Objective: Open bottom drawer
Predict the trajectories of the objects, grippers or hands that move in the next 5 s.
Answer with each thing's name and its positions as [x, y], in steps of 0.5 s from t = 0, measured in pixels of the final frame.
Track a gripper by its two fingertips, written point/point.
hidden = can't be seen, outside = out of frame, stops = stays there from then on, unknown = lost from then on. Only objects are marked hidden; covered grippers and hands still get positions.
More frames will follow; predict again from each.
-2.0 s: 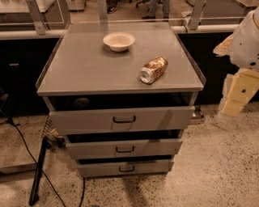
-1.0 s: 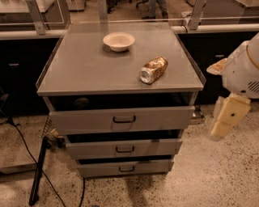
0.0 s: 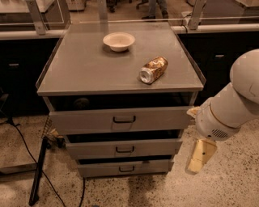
robot gripper with yellow fingers: [187, 112]/[190, 173] [183, 125]/[184, 181] [178, 138]/[178, 190] [171, 150]/[172, 198] [167, 153]/[168, 199] [161, 156]/[162, 201] [157, 159]/[158, 203] [155, 162]/[156, 202] [155, 166]/[155, 205] [155, 167]/[155, 204] [155, 166]/[154, 202]

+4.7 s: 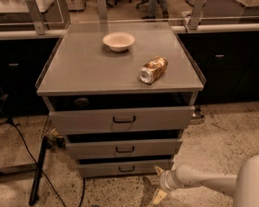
robot gripper with yellow fingers: [155, 167]/[155, 203] [155, 166]/[154, 201] [153, 164]/[152, 199] [150, 162]/[151, 196] [149, 160]/[150, 194] [148, 159]/[149, 192] [147, 158]/[149, 190] [146, 158]/[148, 190] stops

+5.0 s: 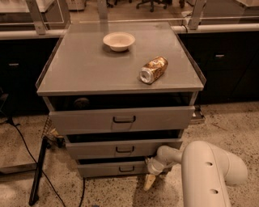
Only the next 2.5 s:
gray drawer with black handle: [125, 167] [126, 170] [126, 172] [126, 176] [126, 179] [126, 181]
robot gripper with yellow fingers: [145, 160]/[146, 190] [145, 163]/[147, 193] [146, 165]/[149, 196] [146, 171]/[152, 201] [149, 175]/[155, 205] [151, 180]/[158, 205]

